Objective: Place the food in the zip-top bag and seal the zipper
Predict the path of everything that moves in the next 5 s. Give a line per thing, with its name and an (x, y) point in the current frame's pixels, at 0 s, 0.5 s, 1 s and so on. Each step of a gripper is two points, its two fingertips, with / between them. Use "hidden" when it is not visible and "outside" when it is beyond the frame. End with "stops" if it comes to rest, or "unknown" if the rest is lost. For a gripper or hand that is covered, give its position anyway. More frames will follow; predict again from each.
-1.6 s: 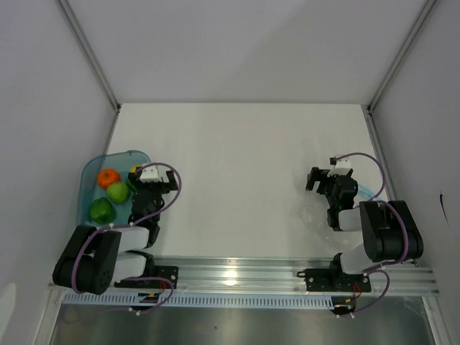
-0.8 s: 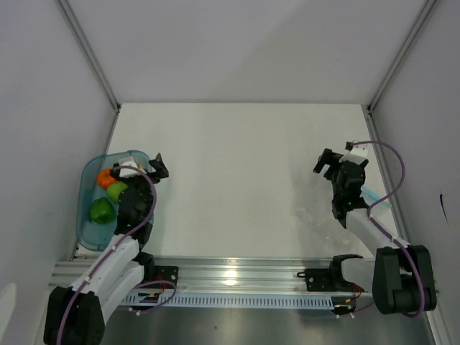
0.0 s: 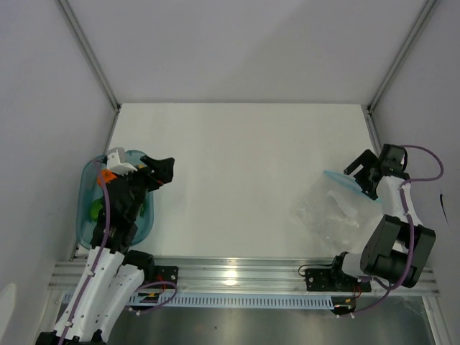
clear zip-top bag with blue zipper: (336, 209) (329, 211) (322, 212) (280, 201) (279, 198) (279, 198) (279, 197) (266, 199) (258, 199) stops
robot's left gripper: (152, 166)/(172, 158) (172, 172)/(189, 168) (174, 173)/(191, 169) (175, 175)/(191, 172) (193, 179)/(209, 179) (224, 190)/(239, 196) (244, 198)/(258, 208) (257, 199)/(273, 210) (262, 201)/(279, 213) (261, 205)/(278, 217) (262, 208)/(279, 219)
robot's right gripper: (346, 173)/(363, 189) (322, 187)/(341, 202) (287, 203)/(307, 214) (248, 180)/(270, 184) (307, 192)/(325, 205) (302, 200)/(315, 212) (308, 197)/(309, 198) (288, 194)/(288, 194) (278, 194)/(278, 194) (278, 194)/(278, 194) (274, 197)/(274, 197)

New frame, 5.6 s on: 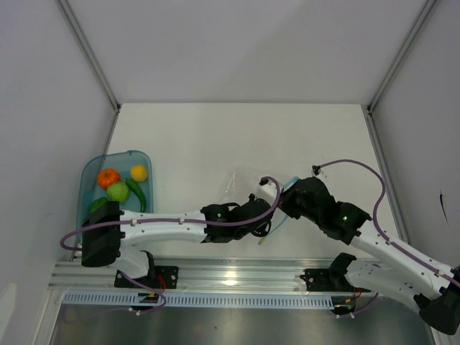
clear zip-top bag with blue zipper: (257, 200) (264, 201) (279, 199) (281, 201) (288, 201) (294, 201) (289, 203) stops
robot's left gripper: (269, 215)/(269, 215) (268, 211)/(268, 211) (273, 205)/(273, 205) (276, 204)/(276, 204) (283, 204)/(283, 204) (274, 206)/(274, 206) (254, 204)/(254, 204) (234, 190)/(256, 196) (158, 182)/(183, 173) (124, 206)/(145, 189) (111, 220)/(127, 199)
robot's right gripper: (272, 199)/(272, 199) (277, 194)/(293, 203) (292, 206)/(308, 215) (288, 205)/(303, 213) (303, 199)/(303, 199) (297, 187)/(297, 187) (283, 186)/(283, 186) (275, 187)/(275, 187) (274, 190)/(274, 190) (272, 192)/(272, 192) (272, 193)/(272, 193)

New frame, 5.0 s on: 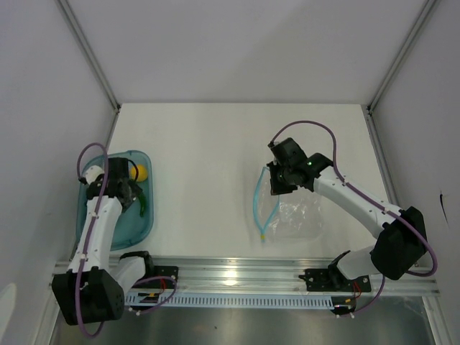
robot's left gripper: (113, 218)/(130, 198) (101, 228)/(113, 206) (98, 229)/(106, 206) (100, 223)/(108, 200) (101, 220)/(109, 199) (105, 219)/(109, 208) (105, 213)/(105, 213) (100, 215)/(108, 197) (101, 200)/(113, 181) (107, 195)/(119, 178) (110, 195)/(120, 181)

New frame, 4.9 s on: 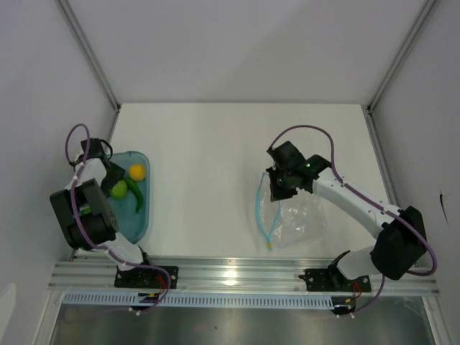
clear zip-top bag with blue zipper: (290, 211) (292, 211) (294, 209) (296, 207) (293, 206) (290, 206) (287, 203) (286, 205) (277, 201) (275, 196) (276, 197)
light green round cabbage: (117, 188) (119, 183) (134, 174) (184, 173) (237, 182) (260, 191) (271, 202) (262, 207) (268, 213) (275, 210) (282, 211)
robot's left gripper: (110, 195)/(120, 181) (110, 191)/(120, 176) (123, 175)/(136, 161) (183, 170)/(197, 165) (239, 182)/(251, 183) (258, 186)/(268, 189) (268, 198)/(278, 200) (255, 201)/(269, 201) (263, 196)/(278, 201) (201, 172)/(222, 172) (145, 172)/(166, 160)
robot's right gripper: (272, 199)/(272, 199) (273, 200)/(273, 200) (277, 197)/(277, 197) (281, 194)/(281, 194) (279, 193)/(279, 193) (276, 193)/(276, 193) (275, 188)/(275, 188) (273, 187)/(273, 187) (272, 188)/(272, 188) (279, 181)/(279, 181) (280, 183)/(280, 183)

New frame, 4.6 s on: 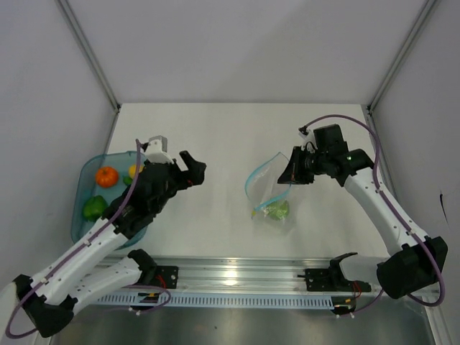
clear zip-top bag with blue zipper: (274, 195) (277, 198) (280, 202) (279, 205) (277, 205) (275, 205) stops
light green round cabbage: (277, 208) (284, 212) (291, 215) (290, 217) (289, 218) (288, 216) stops
robot's left gripper: (180, 169)/(204, 164) (136, 175)/(156, 161) (111, 182)/(124, 162) (100, 187)/(111, 169) (94, 178)/(107, 162) (95, 184)/(110, 171) (95, 185)/(111, 174) (96, 186)/(110, 177) (102, 179)/(105, 176) (95, 172)/(104, 163) (100, 188)/(119, 173)
robot's right gripper: (279, 181)/(279, 181) (279, 185)/(279, 185) (276, 188)/(276, 188) (271, 192)/(271, 192) (268, 193)/(268, 193) stops

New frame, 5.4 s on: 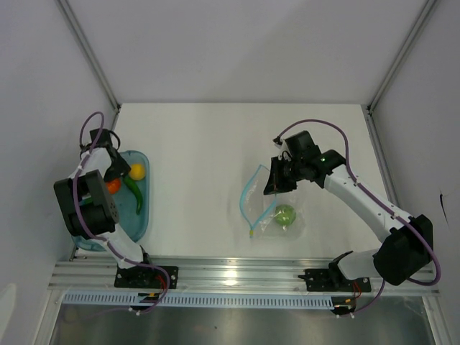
light green round cabbage: (285, 215) (285, 215) (284, 214) (284, 214) (286, 215) (287, 216) (286, 213) (285, 205) (285, 207) stops
small orange pumpkin: (110, 184) (110, 183) (109, 183) (108, 176) (160, 150) (239, 185) (264, 201) (264, 204) (275, 216) (281, 222) (282, 222)
robot's left gripper: (102, 191)/(122, 178) (102, 193)/(121, 183) (103, 190)/(119, 182) (102, 186)/(118, 176) (147, 159)/(167, 152) (232, 188)/(247, 193) (255, 207)/(270, 214) (254, 208)/(269, 214) (250, 203)/(270, 213) (204, 178)/(228, 181) (138, 174)/(160, 160)

